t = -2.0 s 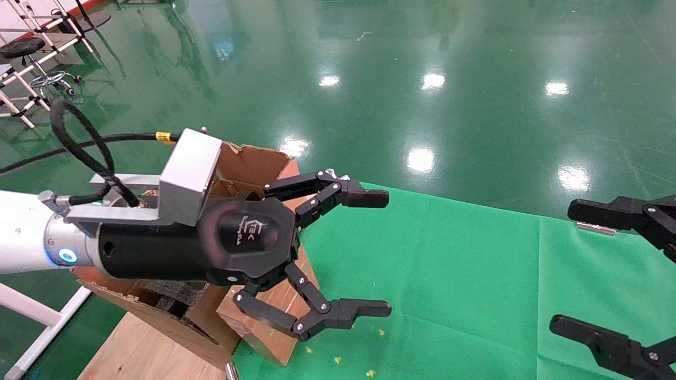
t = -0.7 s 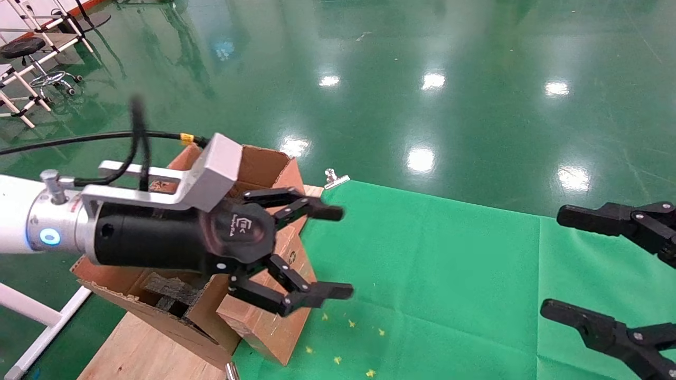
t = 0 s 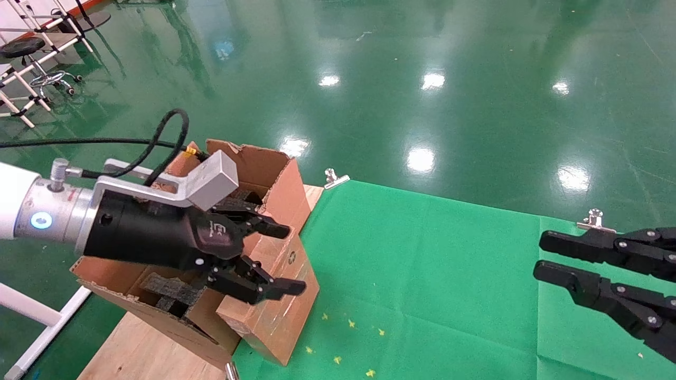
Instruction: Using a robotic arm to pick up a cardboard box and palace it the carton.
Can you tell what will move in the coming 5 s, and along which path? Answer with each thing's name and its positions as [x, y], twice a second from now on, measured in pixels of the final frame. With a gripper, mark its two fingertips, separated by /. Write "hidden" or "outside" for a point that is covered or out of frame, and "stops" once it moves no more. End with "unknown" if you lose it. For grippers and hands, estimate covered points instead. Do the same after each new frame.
small cardboard box: [270, 293] [270, 293] [270, 293] [270, 293] [270, 293] [275, 298] [302, 246] [205, 176] [136, 164] [136, 198] [154, 217]
robot's left gripper: [302, 279]/[293, 232] [280, 274]/[263, 241] [275, 297]/[255, 264] [273, 307]/[253, 275] [274, 305]/[256, 277] [274, 301]/[262, 282] [290, 220]/[285, 213] [200, 101]/[195, 96] [130, 155]/[125, 151] [129, 186]/[124, 184] [139, 205]/[134, 203]
robot's right gripper: [644, 305]/[649, 270] [643, 290]/[644, 282] [643, 289]/[644, 283] [643, 291]/[644, 281] [645, 308]/[651, 267] [660, 340]/[670, 250] [674, 358]/outside stops

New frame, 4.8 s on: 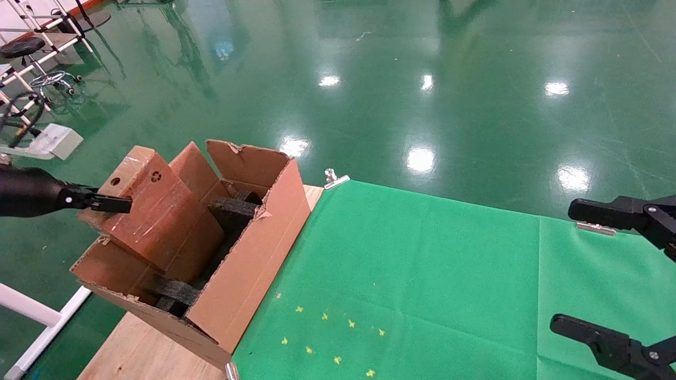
small cardboard box: [148, 211] [163, 226] [173, 238] [178, 246] [180, 249] [181, 251] [182, 253] [184, 252] [198, 265] stops
robot's left gripper: [135, 198]/[131, 195] [146, 215]/[142, 213] [160, 230]/[156, 228] [167, 241]/[163, 239] [163, 241]/[159, 239] [171, 251]/[166, 249] [177, 251]/[173, 250] [179, 247]/[170, 243] [188, 228]/[168, 221] [214, 165]/[188, 159] [262, 115]/[246, 117]

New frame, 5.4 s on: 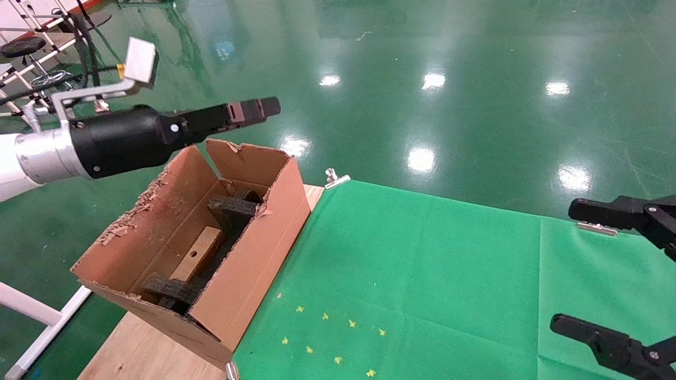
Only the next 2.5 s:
robot's left gripper: [276, 116]/[262, 115] [307, 139]/[294, 123] [338, 177]/[327, 140] [365, 234]/[359, 170] [385, 304]/[386, 210] [386, 307]/[387, 212]

